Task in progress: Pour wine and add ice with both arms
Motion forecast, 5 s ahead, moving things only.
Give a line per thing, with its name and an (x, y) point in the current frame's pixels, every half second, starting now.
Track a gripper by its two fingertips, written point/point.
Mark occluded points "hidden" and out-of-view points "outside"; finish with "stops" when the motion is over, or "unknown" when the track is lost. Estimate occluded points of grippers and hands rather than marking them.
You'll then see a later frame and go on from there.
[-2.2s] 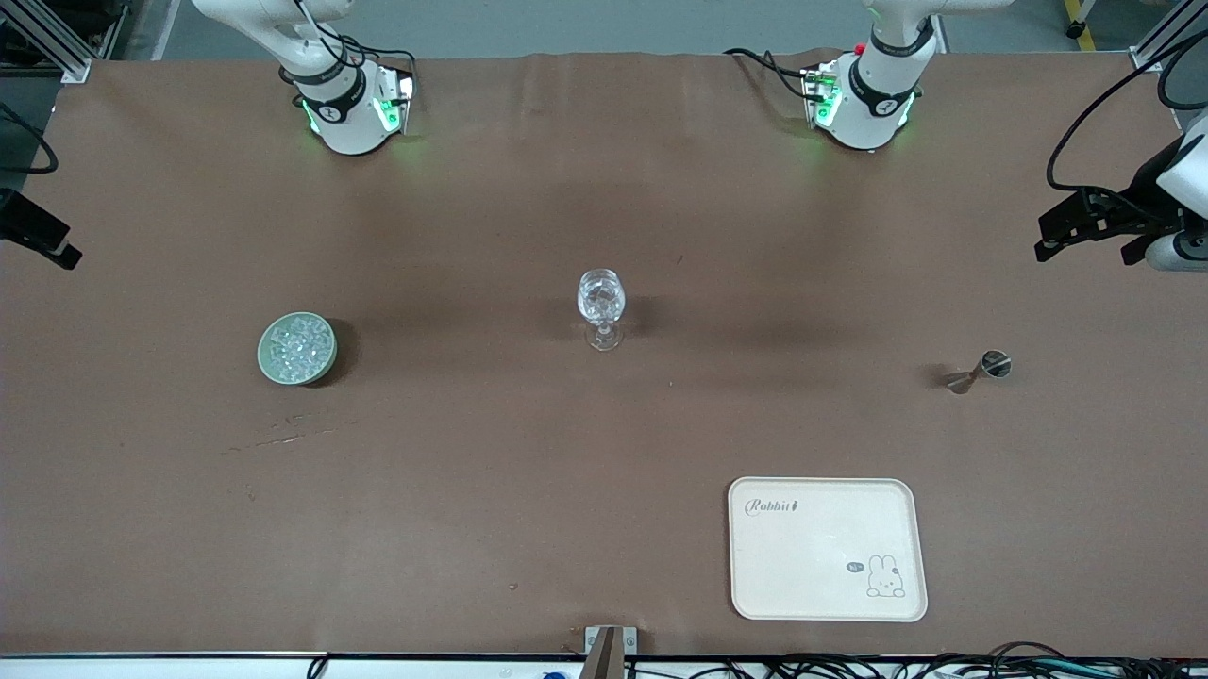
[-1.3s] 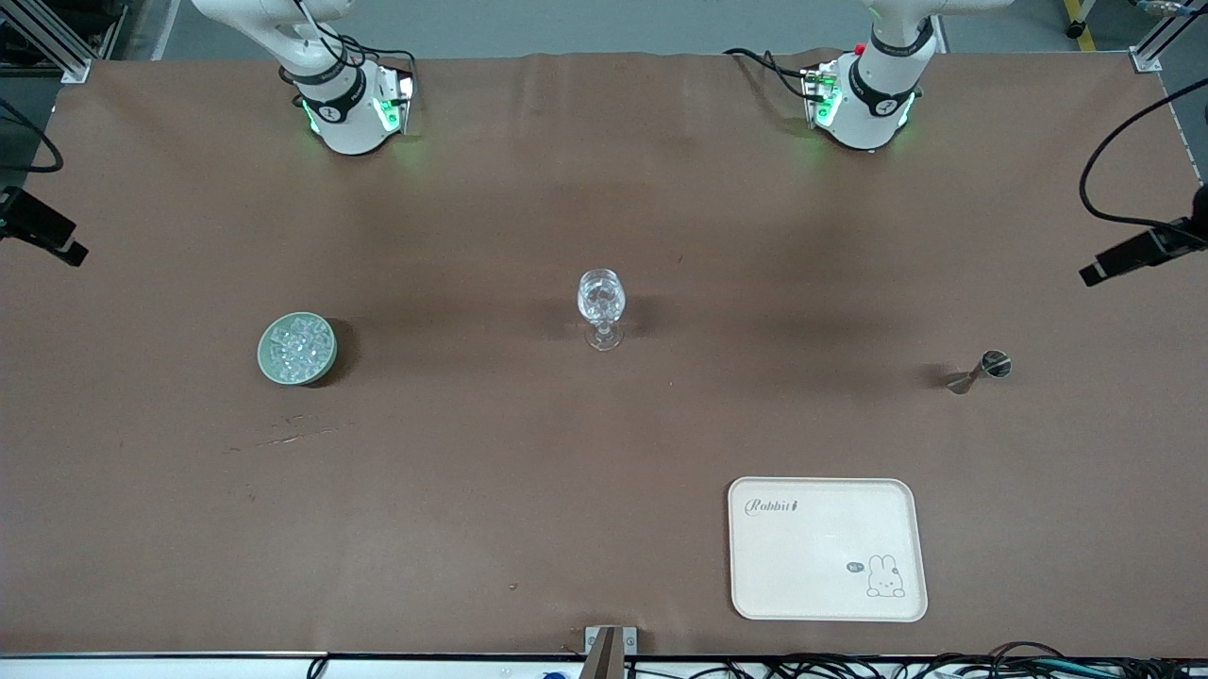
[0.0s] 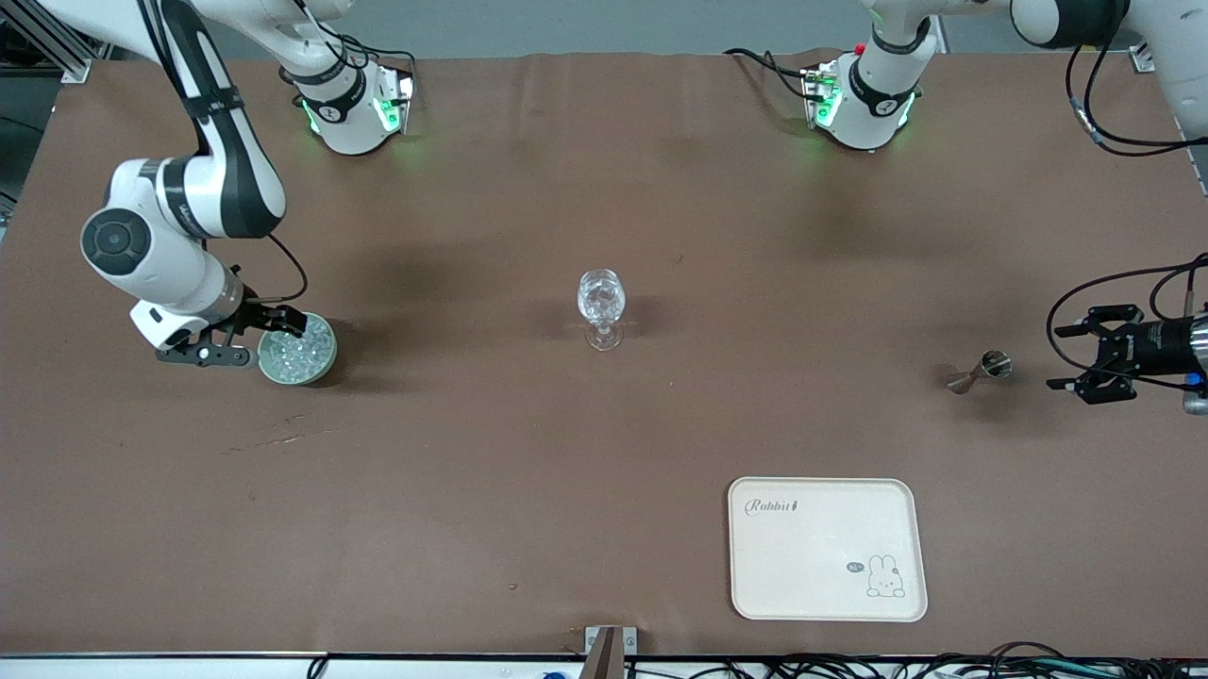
metal jigger: (980, 372) (980, 372) (980, 372) (980, 372) (980, 372) (978, 369) (964, 361) (898, 344) (798, 321) (715, 300) (673, 290)
clear ice cube: (309, 343) (309, 343) (309, 343) (309, 343) (309, 343) (308, 343) (288, 342) (227, 329) (142, 299) (84, 275) (76, 270)
robot's left gripper: (1051, 382)/(1058, 334) (1028, 399)/(1026, 350) (1000, 398)/(994, 351) (975, 397)/(968, 355) (967, 385)/(963, 365) (965, 379)/(962, 367) (961, 372)/(959, 360) (914, 349)/(912, 337) (784, 333)/(785, 320) (702, 316)/(703, 303) (664, 307)/(666, 294)
robot's right gripper: (242, 329)/(296, 332) (262, 345)/(309, 346) (273, 345)/(313, 346) (278, 345)/(310, 346) (279, 345)/(309, 346) (285, 346)/(301, 347) (267, 342)/(284, 344) (203, 340)/(223, 344) (120, 292)/(142, 296) (45, 264)/(71, 269) (50, 267)/(75, 272)

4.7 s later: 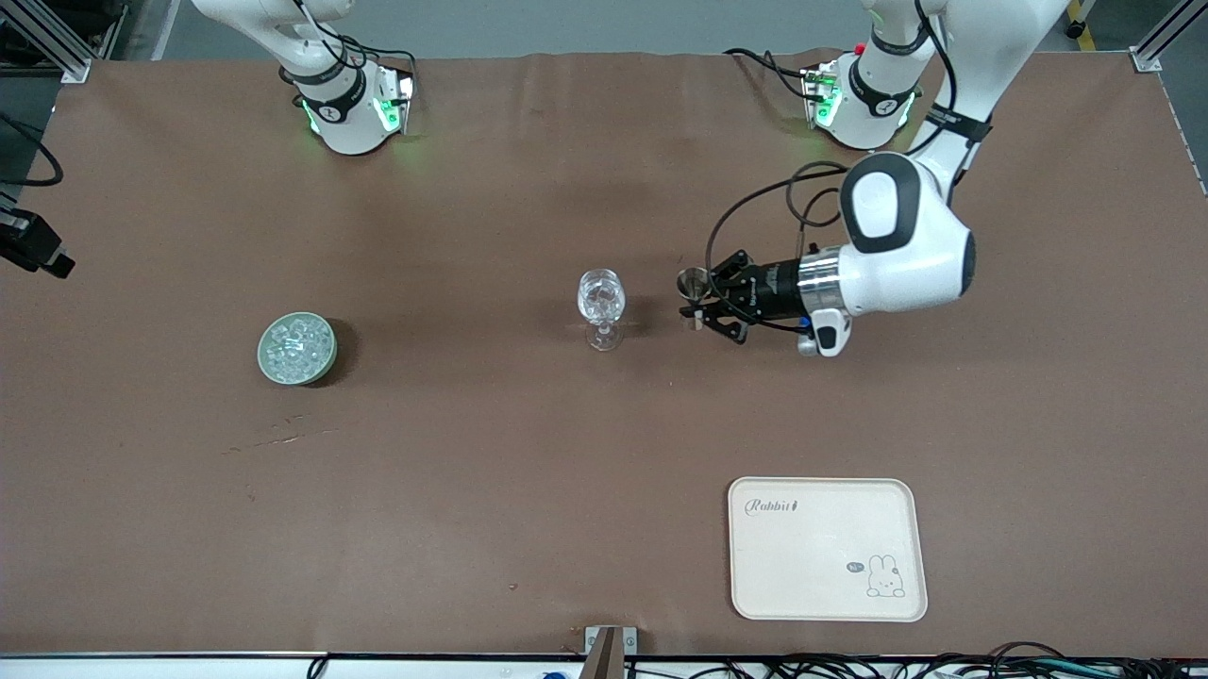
metal jigger: (695, 294) (664, 289) (646, 294) (635, 298) (632, 301) (634, 302) (637, 302) (640, 302) stops
robot's left gripper: (683, 312)/(684, 299) (662, 309)/(664, 297) (648, 314)/(651, 302) (639, 317)/(642, 306) (635, 319)/(638, 307) (635, 318)/(638, 307) (638, 316)/(641, 305) stops

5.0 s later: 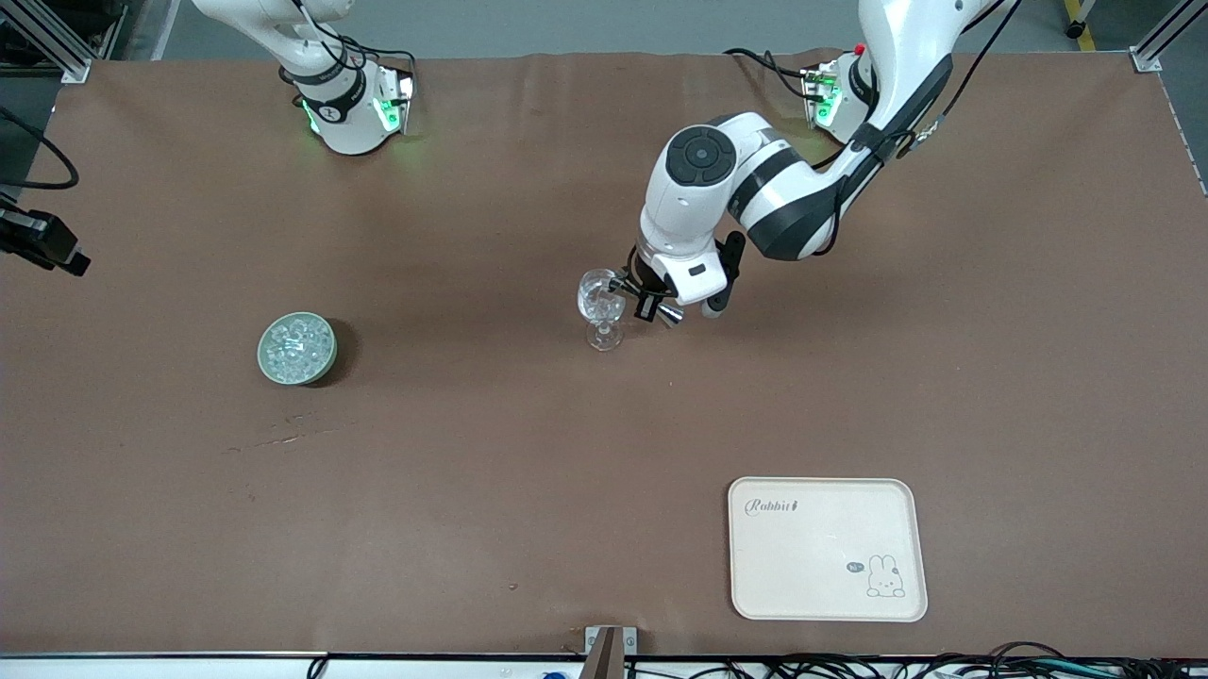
metal jigger: (647, 302) (651, 305) (637, 293) (656, 284) (764, 323) (858, 349) (948, 373) (1006, 391) (1015, 404) (1022, 419) (1025, 424)
clear ice cube: (85, 270) (85, 270) (87, 268) (153, 265) (326, 269) (441, 277) (547, 284) (611, 289) stops
robot's left gripper: (645, 310)/(649, 299) (650, 314)/(654, 303) (635, 305)/(638, 293) (656, 300)/(660, 288) (759, 341)/(762, 328) (900, 390)/(898, 376) (974, 395)/(971, 382) (1003, 403)/(998, 391) (1001, 413)/(995, 402) (1016, 435)/(1010, 423) (1017, 438)/(1007, 422)
robot's right gripper: (59, 263)/(84, 268) (59, 263)/(84, 268) (61, 263)/(86, 267) (124, 258)/(148, 263) (310, 261)/(331, 268) (474, 269)/(493, 278) (554, 275)/(571, 284) (577, 285)/(594, 294) stops

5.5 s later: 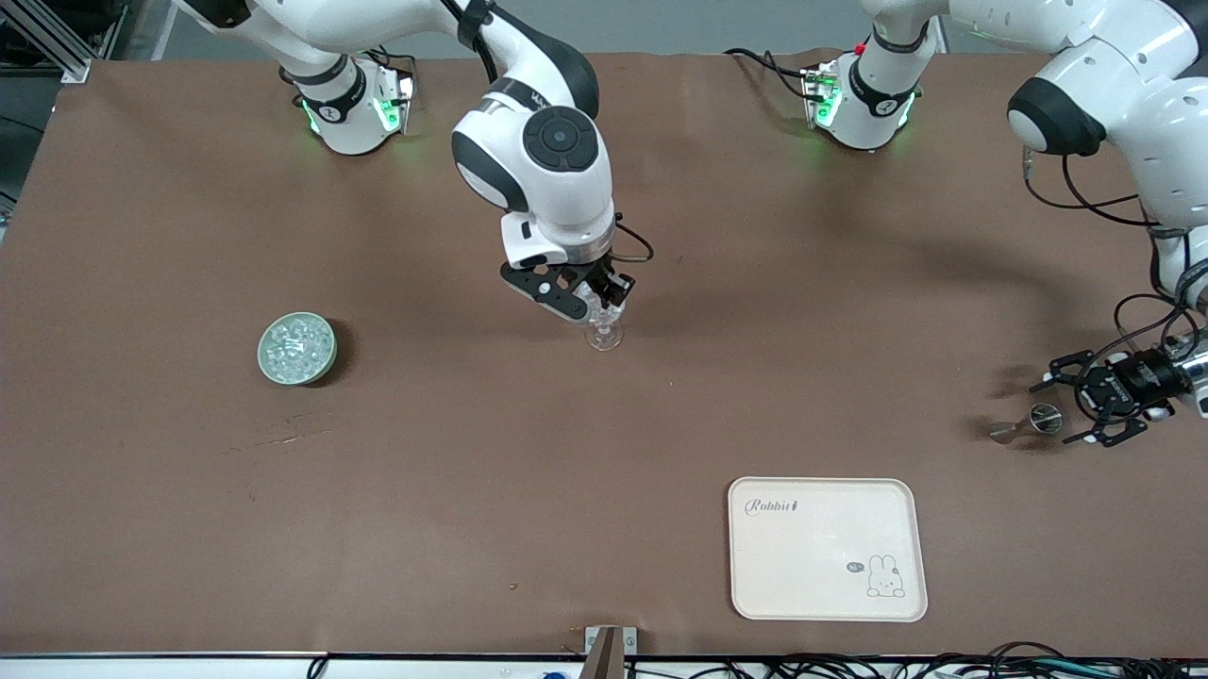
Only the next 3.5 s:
robot's left gripper: (1065, 440)/(1033, 393) (1088, 400)/(1071, 353) (1093, 366)/(1118, 336) (1088, 328)/(1149, 318) (1069, 303)/(1143, 302) (1042, 261)/(1119, 266) (994, 256)/(1069, 263) (987, 261)/(1063, 266)
robot's right gripper: (576, 286)/(605, 302) (466, 281)/(521, 310) (241, 304)/(305, 335) (49, 280)/(126, 299) outside/(74, 268) (6, 253)/(88, 269) stops

